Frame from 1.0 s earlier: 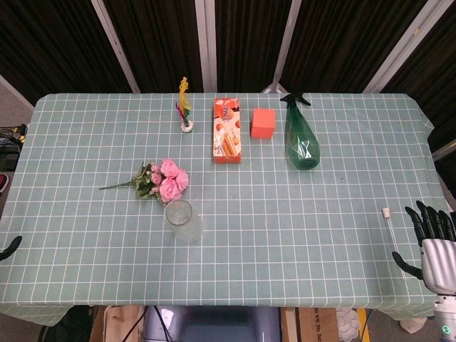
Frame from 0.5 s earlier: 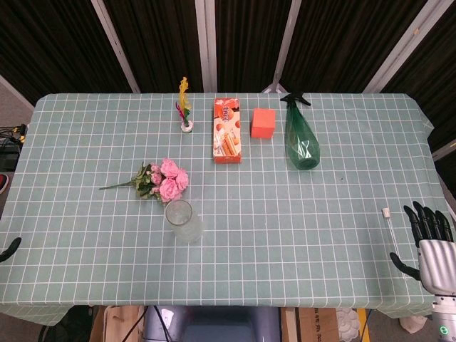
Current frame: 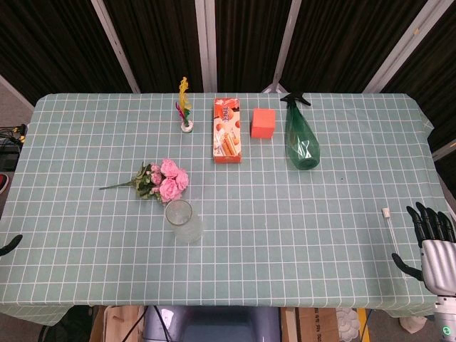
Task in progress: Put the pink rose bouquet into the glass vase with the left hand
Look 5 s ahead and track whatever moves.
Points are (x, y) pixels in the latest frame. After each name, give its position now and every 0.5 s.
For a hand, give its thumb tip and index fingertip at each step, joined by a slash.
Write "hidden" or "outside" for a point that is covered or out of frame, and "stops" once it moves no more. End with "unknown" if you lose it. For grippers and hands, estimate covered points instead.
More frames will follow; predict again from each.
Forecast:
pink rose bouquet: (157, 181) (157, 181) (157, 181) (157, 181) (157, 181) (158, 179) (153, 169) (125, 155) (113, 164) (154, 179) (174, 184)
left robot hand: (21, 236)/(0, 185) (54, 214)/(44, 162) (106, 198)/(110, 149) (143, 201)/(149, 157) (153, 200)/(161, 159) (157, 193)/(161, 165) (148, 186)/(149, 155) (117, 184)/(116, 142) (122, 201)/(126, 159) (157, 214)/(165, 174) (176, 213)/(183, 178)
right robot hand: (393, 254)/(408, 207) (396, 254)/(411, 206) (397, 253)/(413, 206) (400, 252)/(418, 205) (403, 251)/(421, 204) (403, 251)/(421, 205) (402, 252)/(422, 205) (399, 253)/(418, 206) (401, 252)/(421, 205) (403, 252)/(424, 204) (407, 252)/(429, 205)

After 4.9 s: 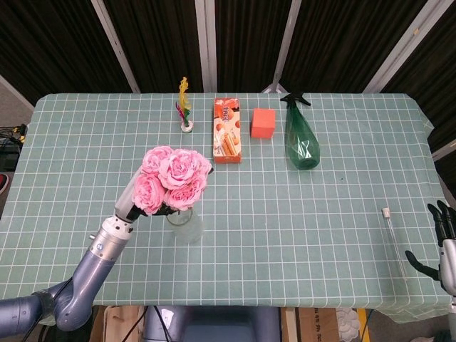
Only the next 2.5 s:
pink rose bouquet: (172, 182) (183, 193) (177, 203) (176, 212) stops
left robot hand: (175, 211)/(181, 177) (181, 221)/(190, 185) (172, 230)/(191, 176) (151, 238)/(180, 170) (125, 225)/(138, 170) (65, 236)/(61, 183)
right robot hand: (407, 252)/(429, 204) (408, 252)/(430, 205) (407, 253)/(429, 205) (405, 252)/(427, 205) (404, 253)/(425, 206) (401, 253)/(419, 206)

